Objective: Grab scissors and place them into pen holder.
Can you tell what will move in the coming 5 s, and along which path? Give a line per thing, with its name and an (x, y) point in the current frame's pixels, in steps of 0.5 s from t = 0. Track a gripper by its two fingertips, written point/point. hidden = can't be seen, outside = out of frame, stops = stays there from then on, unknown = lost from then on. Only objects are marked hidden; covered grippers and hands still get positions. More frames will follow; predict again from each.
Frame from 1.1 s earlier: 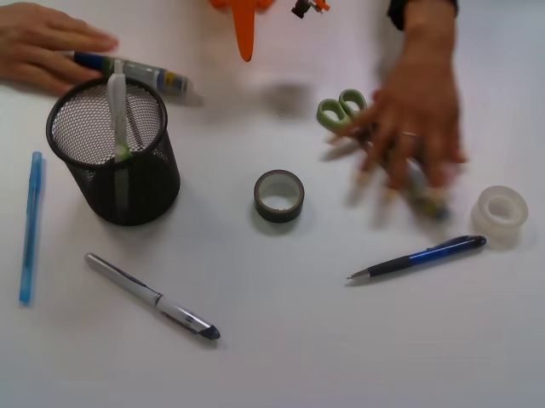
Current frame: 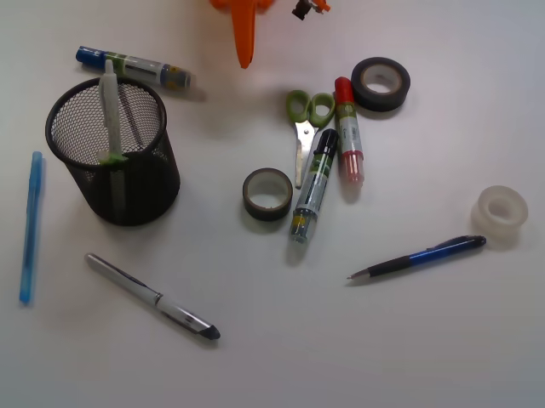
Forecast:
green-handled scissors: (307, 127) (307, 127) (307, 127) (307, 127) (307, 127) (307, 127) (305, 127) (319, 139) (322, 141) (250, 98) (102, 16)
black-capped marker: (313, 186) (313, 186) (313, 186) (313, 186) (313, 186) (313, 186) (313, 186) (362, 206) (395, 217) (390, 212) (390, 212)
red-capped marker: (349, 131) (349, 131) (349, 131) (349, 131) (349, 131) (349, 131) (349, 131) (379, 122) (401, 116) stops
blue and black pen: (419, 258) (419, 258) (419, 258) (419, 258) (419, 258) (419, 258) (419, 258) (416, 255) (410, 252) (405, 250) (405, 250)
orange gripper: (244, 67)/(247, 66) (238, 51)/(249, 51) outside (263, 37)/(309, 32) (301, 72)/(340, 73) (296, 94)/(331, 95) (292, 108)/(325, 108) (305, 122)/(329, 118) (304, 123)/(321, 116) (285, 111)/(302, 104) outside

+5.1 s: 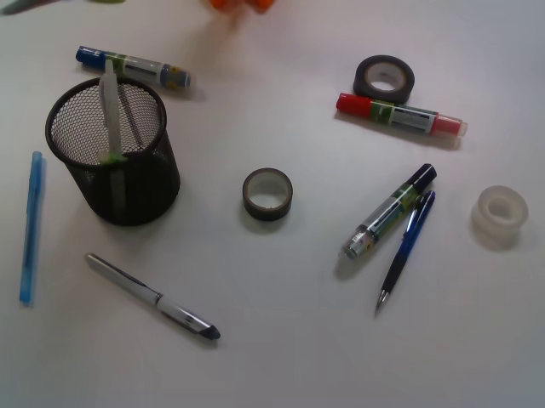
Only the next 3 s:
green-handled scissors: (72, 0) (88, 82) (92, 109) (96, 137) (97, 148) stops
orange gripper: outside (92, 62)/(120, 72) (62, 43)/(114, 65) (32, 24)/(109, 57) outside outside (244, 65)/(247, 64)

